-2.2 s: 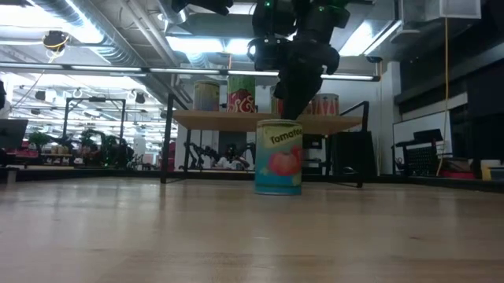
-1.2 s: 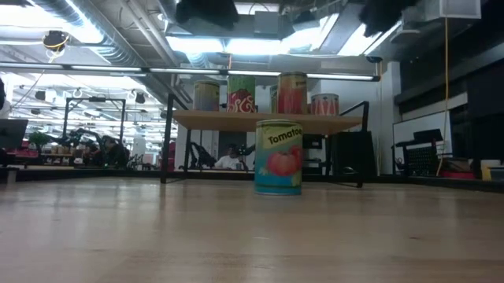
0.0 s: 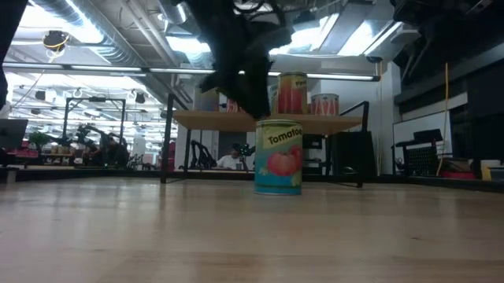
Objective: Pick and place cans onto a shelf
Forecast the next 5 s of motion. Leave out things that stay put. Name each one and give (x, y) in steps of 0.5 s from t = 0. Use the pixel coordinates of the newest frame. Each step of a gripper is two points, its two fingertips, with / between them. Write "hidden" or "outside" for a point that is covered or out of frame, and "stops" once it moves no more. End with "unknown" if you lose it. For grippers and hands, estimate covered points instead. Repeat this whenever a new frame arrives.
blue tomato can: (279, 157) (279, 157) (278, 157) (264, 128) (250, 98) (232, 78) (212, 65) (201, 69) (203, 89) stops
robot's left gripper: (261, 117)/(268, 114) (260, 131)/(267, 130) (261, 131)/(265, 130) (262, 130)/(262, 130) (251, 95)/(251, 95) (212, 35)/(212, 35) (188, 26)/(188, 26) (190, 57)/(190, 57) (194, 77)/(194, 77) (191, 77)/(196, 76) (185, 45)/(190, 41)

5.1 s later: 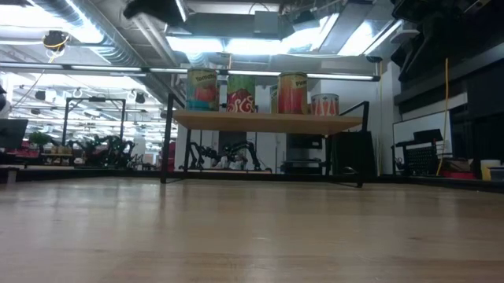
robot's left gripper: (181, 31)/(185, 27) (158, 18)/(159, 13) (161, 31)/(158, 26) (143, 50)/(139, 45) (129, 45)/(124, 40) (128, 47)/(122, 42) (125, 37)/(120, 32) (115, 38)/(107, 33) (115, 43)/(107, 38) (113, 57)/(104, 53) (113, 58)/(104, 54)
robot's right gripper: (409, 75)/(402, 81) (409, 75)/(402, 81) (409, 75)/(401, 81) (409, 75)/(401, 81) (409, 75)/(401, 81) (409, 75)/(401, 81) (409, 75)/(401, 81) (409, 75)/(401, 81) (409, 75)/(401, 81) (409, 75)/(401, 81) (422, 8)/(412, 19)

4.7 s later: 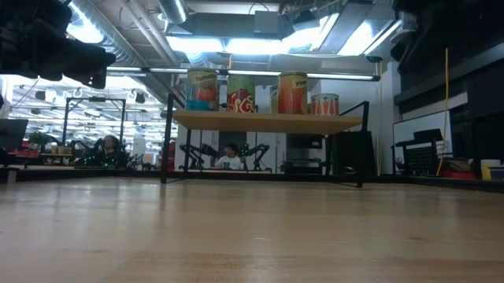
robot's right gripper: (408, 67)/(400, 74) outside (443, 1)/(431, 12) (437, 18)/(425, 28) (446, 25)/(432, 35) (428, 39)/(416, 47) (422, 55)/(412, 61) stops

